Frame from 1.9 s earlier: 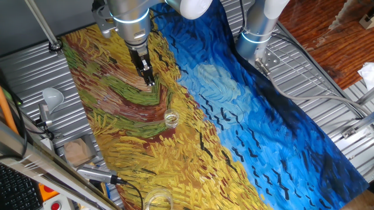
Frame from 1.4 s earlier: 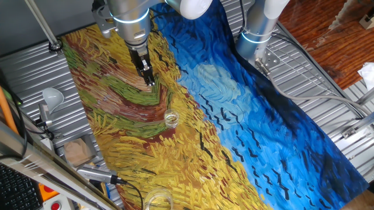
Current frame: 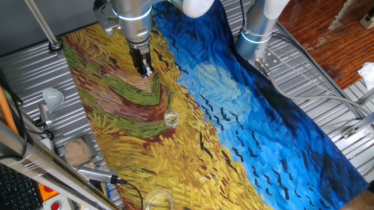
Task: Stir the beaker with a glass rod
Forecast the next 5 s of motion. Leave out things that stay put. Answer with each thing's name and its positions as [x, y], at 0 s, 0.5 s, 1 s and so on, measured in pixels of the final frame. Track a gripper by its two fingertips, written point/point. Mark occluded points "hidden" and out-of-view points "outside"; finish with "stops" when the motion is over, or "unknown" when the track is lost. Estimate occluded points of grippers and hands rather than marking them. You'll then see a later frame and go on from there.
black two-finger gripper: [143, 77]/[151, 74] [143, 77]/[151, 74] [143, 78]/[151, 75] [143, 78]/[151, 75] [144, 77]/[152, 73] [136, 80]/[144, 76] [132, 90]/[140, 87] [131, 93]/[140, 89] [132, 92]/[141, 89] [132, 93]/[141, 89] [129, 94]/[137, 90]

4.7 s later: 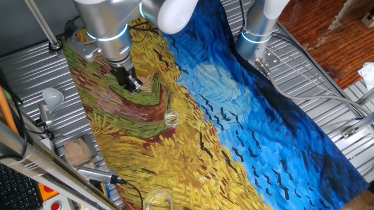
black two-finger gripper: [132, 93]/[141, 89] [127, 95]/[135, 92] [124, 96]/[133, 92] [124, 96]/[132, 92] [125, 96]/[134, 92] [126, 96]/[134, 90] [133, 99]/[141, 94] [144, 100]/[152, 95] [149, 101]/[157, 96] [150, 105]/[158, 99] [151, 110]/[159, 105]

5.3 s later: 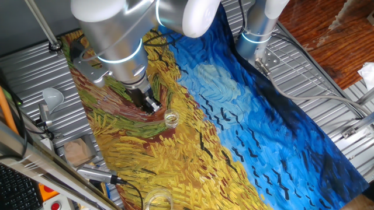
black two-finger gripper: [151, 113]/[160, 108] [154, 121]/[162, 116] [154, 121]/[162, 116] [154, 121]/[162, 116] [154, 121]/[162, 116] [154, 122]/[162, 116] [153, 124]/[161, 119] [154, 125]/[162, 119] [155, 124]/[162, 119] stops

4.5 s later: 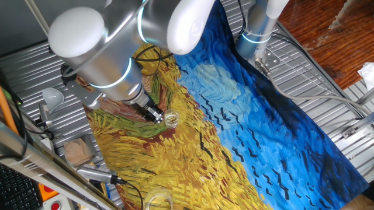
black two-finger gripper: [156, 123]/[163, 118] [157, 122]/[163, 119] [156, 124]/[161, 121] [154, 126]/[159, 123] [152, 128]/[156, 125] [149, 131]/[154, 127] [149, 132]/[153, 128] [148, 132]/[153, 128] [146, 132]/[151, 126] [143, 134]/[148, 128] [143, 134]/[148, 128]

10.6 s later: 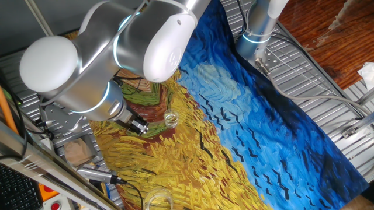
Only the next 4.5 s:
black two-finger gripper: [141, 135]/[147, 129] [141, 135]/[147, 128] [142, 134]/[147, 127] [142, 134]/[147, 127] [142, 134]/[147, 127] [142, 131]/[147, 125] [143, 129]/[147, 122] [144, 127]/[148, 120] stops

